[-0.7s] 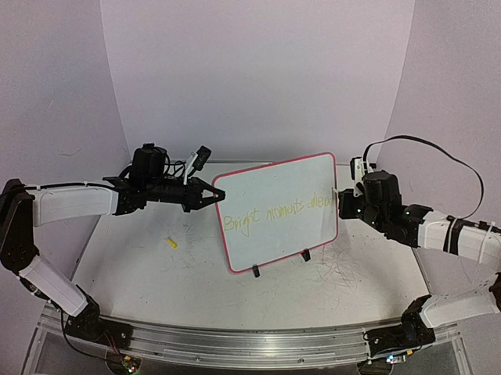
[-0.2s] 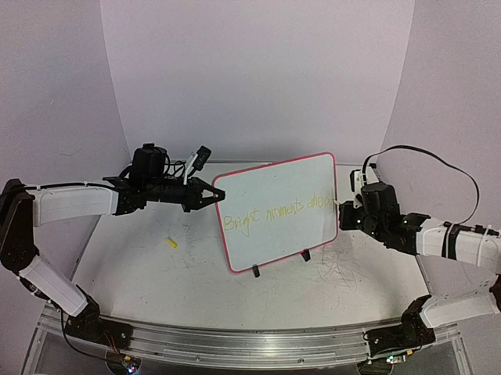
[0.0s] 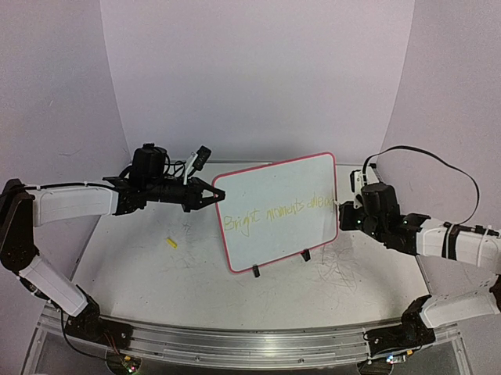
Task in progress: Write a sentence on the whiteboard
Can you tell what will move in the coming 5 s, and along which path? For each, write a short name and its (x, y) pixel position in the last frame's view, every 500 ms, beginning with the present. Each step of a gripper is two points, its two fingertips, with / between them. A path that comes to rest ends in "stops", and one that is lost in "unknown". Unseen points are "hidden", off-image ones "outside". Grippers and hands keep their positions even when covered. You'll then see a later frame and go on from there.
white-barrelled yellow marker: (344, 207) (347, 207) (355, 196) (351, 194) (344, 195) (339, 200) (335, 205) (286, 217) (218, 219) (179, 210) (183, 204)
yellow marker cap: (171, 243) (171, 243) (171, 243) (171, 243) (171, 243) (171, 243) (170, 243) (164, 223) (162, 201) (164, 195) (167, 195)
left gripper: (225, 192)/(225, 198) (226, 192)/(226, 198) (222, 196)/(221, 202) (194, 197)/(195, 202) (179, 218)/(174, 224) (179, 240)/(165, 246) (176, 240)/(164, 246) (168, 218)/(161, 224) (163, 195)/(160, 202) (165, 189)/(162, 197) (167, 189)/(164, 197)
right gripper: (339, 206)/(342, 203) (341, 207)/(344, 203) (351, 197)/(354, 193) (345, 195)/(348, 190) (339, 196)/(341, 191) (334, 202)/(337, 197) (330, 208)/(332, 203) (281, 219)/(284, 214) (213, 220)/(216, 216) (175, 211)/(178, 206) (178, 204)/(181, 200)

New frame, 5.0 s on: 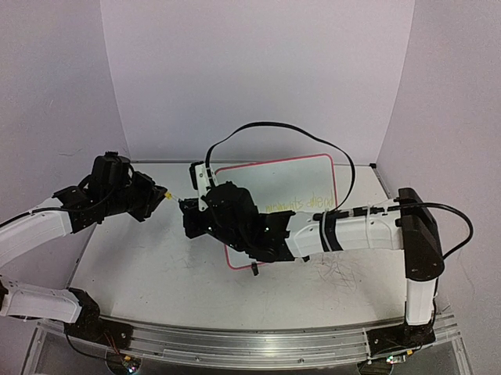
white-barrelled yellow marker: (183, 203) (182, 204) (181, 204) (181, 204) (181, 202) (179, 200) (163, 198) (176, 207) (196, 232) (217, 258) (237, 285)
yellow marker cap: (167, 195) (167, 193) (167, 192) (167, 191) (166, 191) (167, 191) (157, 190) (167, 200) (184, 226) (200, 254) (217, 282)
left gripper: (167, 189)/(164, 197) (167, 188)/(165, 196) (167, 187)/(165, 194) (167, 187)/(164, 194) (166, 186)/(163, 194) (167, 186)/(165, 193) (156, 186)/(154, 193) (168, 190)/(162, 207) (165, 170)/(161, 186) (159, 147)/(159, 159) (153, 124)/(156, 131)
right gripper: (179, 204)/(182, 199) (178, 205)/(181, 200) (177, 205)/(181, 200) (177, 204)/(180, 200) (177, 203)/(180, 199) (174, 200)/(177, 196) (159, 197)/(163, 193) (171, 207)/(175, 202) (217, 196)/(221, 191) (268, 182)/(271, 177) (318, 168)/(321, 163)

